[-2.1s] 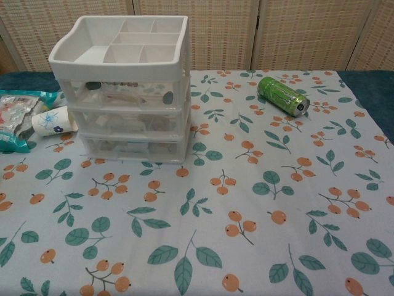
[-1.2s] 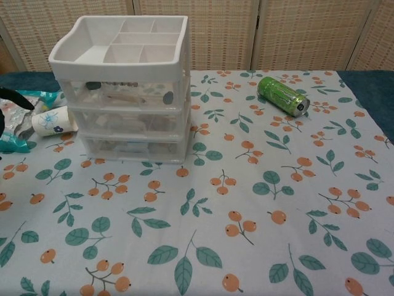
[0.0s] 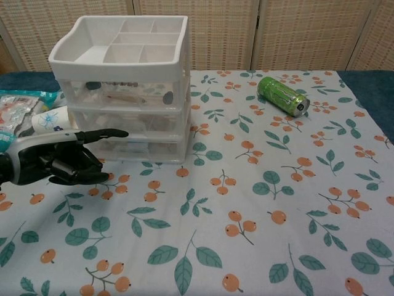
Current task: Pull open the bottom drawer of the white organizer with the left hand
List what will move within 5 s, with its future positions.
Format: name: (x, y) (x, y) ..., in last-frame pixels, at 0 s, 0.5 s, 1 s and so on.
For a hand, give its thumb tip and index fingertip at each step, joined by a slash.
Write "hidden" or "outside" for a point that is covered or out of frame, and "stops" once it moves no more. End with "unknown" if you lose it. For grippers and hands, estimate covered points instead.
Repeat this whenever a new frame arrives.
clear plastic drawer: (130, 115) (130, 115) (130, 115) (130, 115) (130, 116) (130, 117) (130, 122) (130, 127) (130, 132) (129, 135) (129, 136)
small white block: (133, 126) (133, 126) (133, 126) (133, 126) (133, 127) (134, 128) (135, 133) (135, 139) (134, 145) (132, 148) (132, 149)
left robot hand: (109, 176)/(128, 134) (118, 171)/(131, 131) (126, 167)/(137, 129) (133, 165)/(143, 130) (137, 163)/(146, 131) (138, 164)/(147, 133) (137, 172)/(148, 138) (134, 183)/(148, 146) (129, 191)/(146, 154) (123, 196)/(144, 161) (110, 194)/(137, 150)

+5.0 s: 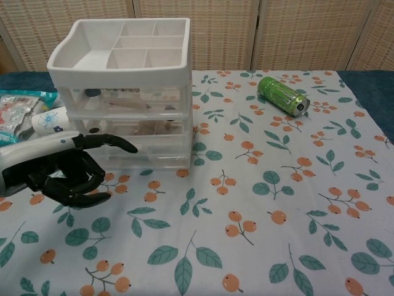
clear plastic drawer: (129, 136) (129, 136) (129, 138) (129, 147) (129, 158) (126, 163) stops
small white block: (132, 149) (132, 149) (133, 151) (133, 161) (131, 174) (129, 179) stops
left robot hand: (111, 195)/(137, 151) (94, 181)/(127, 128) (92, 185)/(127, 141) (90, 196)/(127, 161) (81, 214)/(124, 176) (75, 215)/(124, 173) (75, 198)/(127, 149) (95, 145)/(118, 129) (111, 157)/(139, 147) (108, 167)/(142, 159) (104, 174)/(142, 163)

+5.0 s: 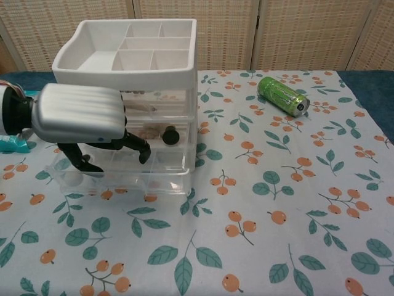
small white block: (128, 180) (128, 180) (129, 181) (130, 183) (131, 185) (132, 185) (132, 186) (132, 188) (132, 187) (130, 178) (124, 156)
left robot hand: (104, 174)/(142, 163) (107, 175)/(146, 165) (114, 178)/(152, 171) (118, 180)/(153, 175) (119, 183)/(150, 178) (120, 184)/(146, 180) (121, 184)/(144, 180) (123, 186)/(142, 183) (123, 185)/(141, 183) (121, 177)/(140, 175) (116, 157)/(134, 150)

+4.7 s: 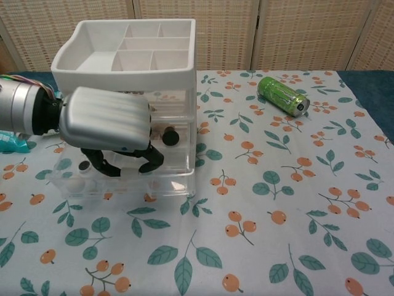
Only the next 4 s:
small white block: (129, 173) (121, 144) (83, 135) (47, 129) (22, 137) (19, 163) (42, 183) (59, 193) (59, 193)
left robot hand: (120, 173)/(139, 170) (113, 146)/(130, 137) (75, 139)/(93, 128) (39, 134)/(56, 122) (14, 142)/(31, 131) (11, 167)/(28, 157) (23, 180)/(58, 161) (18, 175)/(65, 144) (0, 160)/(42, 120)

